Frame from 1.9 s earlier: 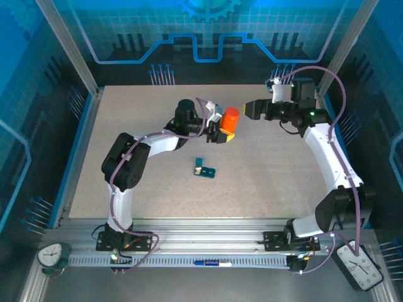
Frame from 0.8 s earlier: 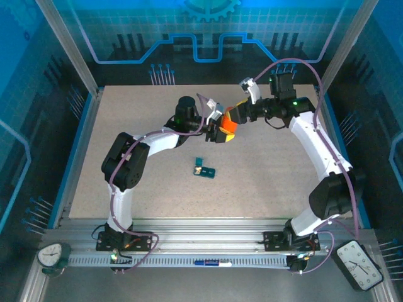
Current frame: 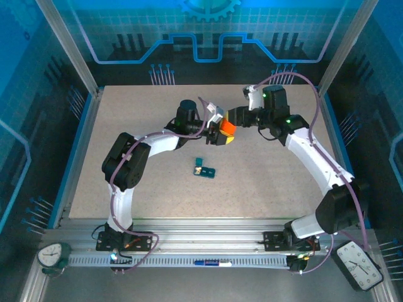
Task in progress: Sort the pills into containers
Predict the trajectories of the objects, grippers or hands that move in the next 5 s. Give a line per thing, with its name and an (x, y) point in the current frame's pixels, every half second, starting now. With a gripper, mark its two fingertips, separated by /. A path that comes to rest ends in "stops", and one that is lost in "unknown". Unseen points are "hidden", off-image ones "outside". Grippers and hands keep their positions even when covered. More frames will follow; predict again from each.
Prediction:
robot's right gripper: (228, 115)/(235, 114) (235, 109)/(250, 107) (232, 105)/(243, 97) (228, 115)/(238, 107) (228, 115)/(233, 111) (227, 119)/(235, 117) (232, 114)/(246, 113) (232, 111)/(243, 104) (228, 118)/(236, 112) (230, 116)/(234, 114) (237, 118)/(246, 117)

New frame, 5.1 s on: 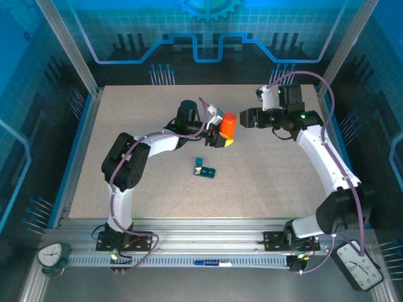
orange pill bottle: (228, 126) (228, 123) (228, 120) (228, 119) (230, 118) (233, 116) (233, 116) (231, 118) (230, 120) (230, 123) (230, 123)
robot's left gripper: (233, 133)/(232, 141) (233, 131)/(233, 139) (235, 128)/(234, 136) (234, 129)/(233, 136) (234, 125)/(234, 132) (234, 123)/(233, 129) (231, 120)/(231, 127) (230, 119)/(229, 127) (229, 124)/(228, 132) (230, 128)/(229, 136) (231, 129)/(230, 137)
robot's right gripper: (239, 118)/(249, 117) (232, 130)/(243, 125) (224, 126)/(233, 120) (223, 121)/(228, 117) (227, 118)/(232, 115) (231, 117)/(236, 114) (234, 119)/(242, 116) (248, 109)/(259, 105) (247, 110)/(258, 105) (240, 114)/(249, 108) (235, 117)/(244, 111)

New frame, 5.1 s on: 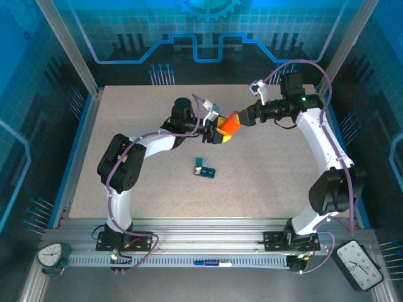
robot's right gripper: (235, 118)/(243, 112) (233, 119)/(239, 115) (234, 119)/(239, 117) (232, 118)/(239, 119) (237, 108)/(248, 106) (236, 118)/(245, 111) (233, 121)/(241, 116) (233, 121)/(238, 118) (232, 121)/(238, 122) (235, 110)/(246, 109) (236, 121)/(246, 114)

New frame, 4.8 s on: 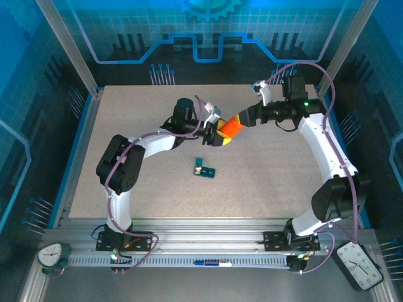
orange pill bottle: (232, 126) (232, 126) (231, 126) (230, 129) (232, 128) (232, 120) (231, 116) (230, 114) (229, 117) (230, 117) (232, 112)
robot's left gripper: (231, 132)/(230, 140) (231, 132)/(230, 140) (231, 132)/(230, 140) (228, 133)/(228, 140) (229, 133)/(229, 141) (232, 125)/(231, 134) (233, 121)/(231, 129) (233, 121)/(232, 129) (230, 121)/(231, 129) (229, 122)/(232, 130) (232, 117)/(233, 124)
robot's right gripper: (236, 117)/(246, 111) (236, 123)/(245, 116) (235, 123)/(240, 120) (232, 123)/(238, 123) (228, 121)/(240, 124) (239, 112)/(248, 109) (236, 108)/(244, 104) (234, 108)/(238, 106) (231, 109)/(237, 109) (231, 109)/(239, 111) (240, 102)/(251, 101)

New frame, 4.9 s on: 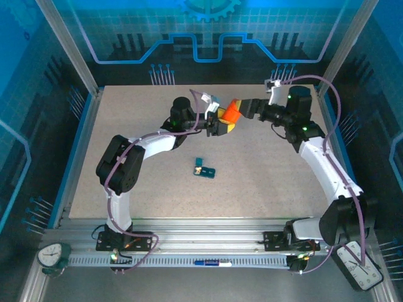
robot's right gripper: (237, 103)/(248, 103) (234, 102)/(241, 98) (231, 101)/(234, 99) (230, 104)/(236, 103) (228, 105)/(236, 106) (233, 103)/(243, 105) (235, 97)/(245, 94) (226, 104)/(235, 101) (226, 101)/(233, 100) (226, 101)/(231, 99) (223, 105)/(231, 104)

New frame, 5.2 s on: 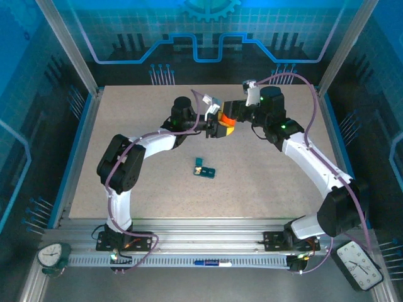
orange pill bottle: (229, 114) (229, 111) (230, 113) (230, 113) (231, 116) (241, 126) (252, 141) (254, 155) (254, 169) (255, 176) (255, 178)
robot's left gripper: (231, 120)/(233, 128) (231, 117)/(233, 125) (232, 120)/(233, 127) (233, 120)/(233, 127) (233, 121)/(233, 127) (224, 129)/(227, 142) (205, 119)/(216, 134) (198, 118)/(212, 132) (194, 123)/(208, 136) (192, 123)/(207, 137) (189, 121)/(205, 132)
robot's right gripper: (223, 105)/(231, 104) (237, 105)/(247, 103) (232, 111)/(241, 107) (225, 111)/(233, 107) (226, 110)/(232, 108) (239, 118)/(247, 118) (251, 134)/(262, 134) (250, 148)/(260, 149) (252, 161)/(262, 161) (250, 170)/(261, 170) (248, 171)/(266, 171)

